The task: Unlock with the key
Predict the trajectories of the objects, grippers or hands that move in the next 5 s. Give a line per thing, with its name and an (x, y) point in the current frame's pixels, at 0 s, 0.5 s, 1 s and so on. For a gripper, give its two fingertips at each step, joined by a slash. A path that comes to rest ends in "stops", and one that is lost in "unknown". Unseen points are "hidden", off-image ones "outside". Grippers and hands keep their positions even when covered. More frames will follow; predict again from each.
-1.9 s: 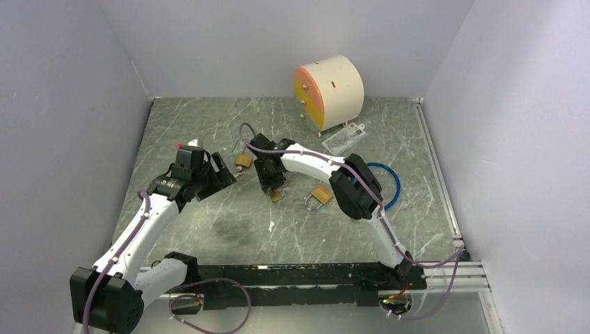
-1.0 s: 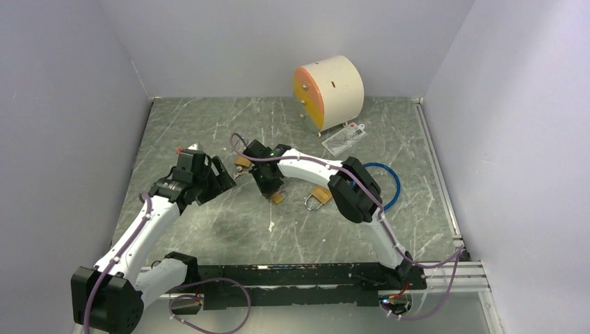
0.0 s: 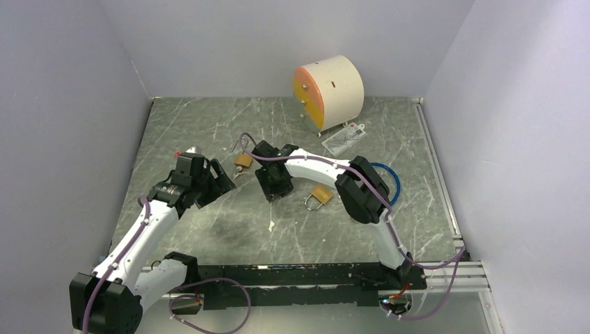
small silver key: hidden hidden hidden (263, 183) (253, 189) (252, 189) (249, 169) (247, 148) (248, 144) (247, 146) (246, 149)
robot's left gripper: (215, 197)/(234, 186) (215, 199)/(233, 188) (215, 202)/(234, 189) (227, 209)/(243, 190) (246, 201)/(253, 180) (250, 190)/(252, 184) (249, 179)/(249, 179) (243, 142)/(243, 142) (247, 139)/(247, 139) stops
robot's right gripper: (270, 201)/(281, 197) (274, 199)/(276, 198) (274, 196)/(274, 196) (271, 195)/(271, 195) (259, 194)/(259, 194) (255, 192)/(255, 192) (252, 186)/(260, 180) (248, 158)/(255, 150) (247, 149)/(249, 144) (245, 148)/(245, 147) (244, 148)/(244, 148)

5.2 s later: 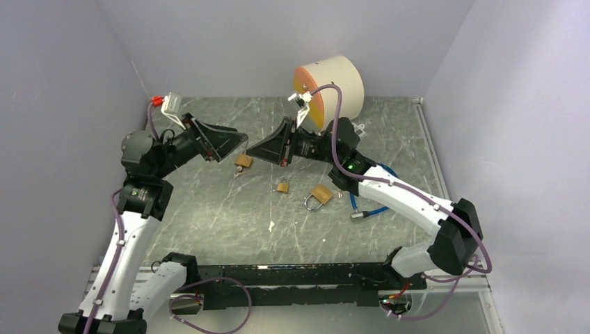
small silver key: (245, 151) (263, 160) (301, 167) (325, 177) (332, 185) (329, 189) (326, 191) (313, 188) (299, 189) (285, 191) (283, 191)
robot's left gripper: (236, 129)/(246, 134) (203, 143)/(222, 132) (238, 172)/(260, 163) (274, 184)/(294, 183) (275, 190)/(290, 190) (275, 189)/(290, 190) (281, 188)/(285, 188) (270, 183)/(278, 181) (269, 184)/(274, 178) (275, 186)/(280, 179) (278, 185)/(282, 177)
robot's right gripper: (247, 150)/(247, 150) (263, 159)/(263, 159) (299, 159)/(299, 159) (335, 180)/(335, 180) (336, 187)/(336, 187) (332, 188)/(332, 188) (329, 190)/(329, 190) (313, 184)/(313, 184) (287, 187)/(287, 187) stops

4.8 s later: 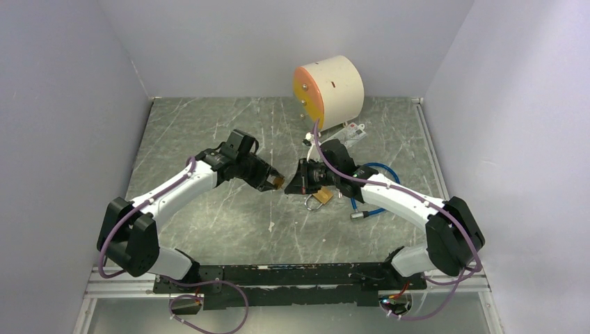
small brass padlock: (276, 181) (276, 181) (276, 181) (276, 180) (274, 179) (271, 177) (267, 175) (265, 177) (265, 176) (269, 166) (275, 158)
small silver key: (283, 191) (283, 190) (283, 189) (282, 187) (280, 185) (277, 183) (275, 180) (272, 181) (271, 178) (274, 170) (276, 166)
robot's left gripper: (278, 185)/(282, 177) (277, 185)/(281, 177) (278, 185)/(282, 178) (278, 185)/(281, 177) (276, 182)/(280, 174) (274, 184)/(277, 176) (270, 179)/(272, 170) (269, 181)/(271, 172) (267, 180)/(268, 171) (271, 168)/(272, 160) (269, 159)/(272, 153)
robot's right gripper: (286, 191)/(286, 191) (286, 189)/(286, 189) (286, 188)/(286, 188) (285, 187)/(285, 187) (283, 183)/(283, 183) (281, 185)/(281, 185) (276, 179)/(276, 179) (273, 178)/(273, 178) (270, 177)/(270, 177) (273, 168)/(273, 168) (286, 147)/(288, 157)

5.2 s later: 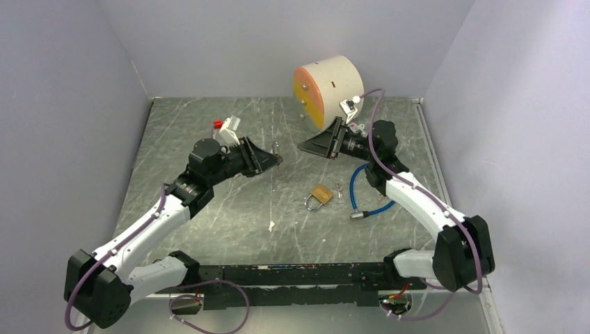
small brass padlock: (277, 156) (291, 153) (295, 156) (291, 155) (282, 152) (239, 173) (204, 195) (201, 196) (200, 194) stops
small silver key: (277, 166) hidden hidden hidden hidden (210, 197) (207, 200) stops
robot's left gripper: (276, 159)/(281, 158) (291, 154)/(292, 161) (294, 159)/(295, 165) (292, 160)/(293, 165) (291, 157)/(293, 161) (232, 168)/(239, 165) (196, 201)/(202, 195) (193, 193)/(208, 179) (186, 179)/(202, 163) (198, 179)/(213, 165) (207, 183)/(220, 169)
robot's right gripper: (298, 145)/(301, 147) (302, 152)/(302, 145) (295, 149)/(298, 140) (298, 142)/(300, 140) (296, 145)/(304, 141) (310, 156)/(322, 156) (316, 159)/(329, 162) (323, 166)/(336, 169) (337, 183)/(349, 185) (339, 185)/(347, 185) (339, 180)/(339, 180)

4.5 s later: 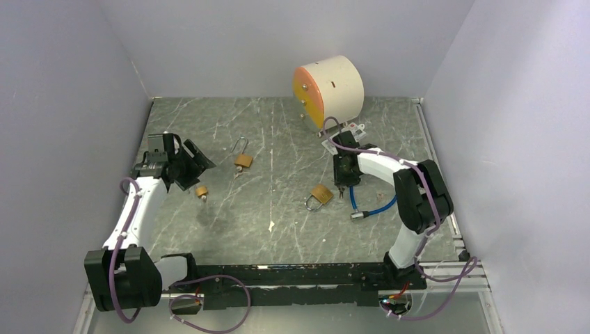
silver keys on a ring: (341, 191) (339, 187) (331, 180) (293, 179) (271, 183) (268, 181) (268, 179) (269, 179) (265, 162) (263, 151) (262, 146)
robot's left gripper: (199, 179)/(213, 165) (208, 183)/(221, 169) (223, 182)/(231, 167) (255, 188)/(258, 166) (271, 189)/(273, 164) (275, 185)/(276, 167) (275, 180)/(275, 175) (274, 178)/(274, 178) (267, 154)/(267, 154) (265, 142)/(265, 142) (266, 138)/(266, 138)
robot's right gripper: (339, 185)/(347, 185) (339, 180)/(339, 180) (332, 174)/(332, 174) (296, 171)/(296, 171) (269, 175)/(269, 175) (267, 172)/(267, 172) (266, 170)/(266, 170) (265, 176)/(273, 170) (268, 159)/(278, 155) (261, 157)/(265, 154) (259, 152)/(259, 152)

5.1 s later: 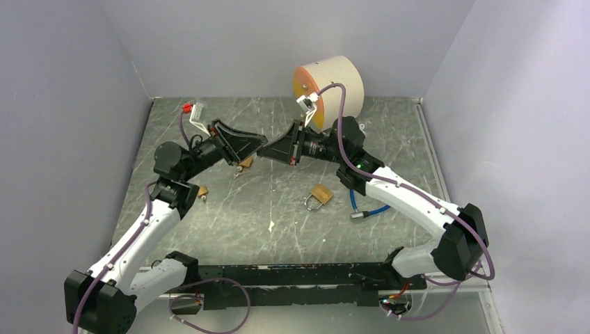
silver keys on a ring: (263, 145) (264, 142) (265, 145) (267, 148) (269, 150) (265, 155) (265, 138) (266, 137) (268, 150) (298, 163) (338, 182)
robot's left gripper: (265, 136)/(267, 138) (257, 135)/(262, 138) (263, 137)/(264, 137) (264, 138)/(264, 138) (262, 137)/(262, 137) (262, 134)/(262, 134) (264, 127)/(264, 127) (265, 127)/(265, 127) (262, 125)/(263, 127) (250, 140)/(260, 135) (310, 193)/(319, 189)
robot's right gripper: (258, 151)/(258, 151) (262, 150)/(262, 150) (263, 154)/(263, 154) (267, 153)/(267, 153) (271, 150)/(273, 150) (280, 136)/(285, 132) (270, 140)/(271, 138) (267, 138)/(267, 137) (266, 139)/(266, 139) (297, 154)/(297, 154) (344, 177)/(344, 177)

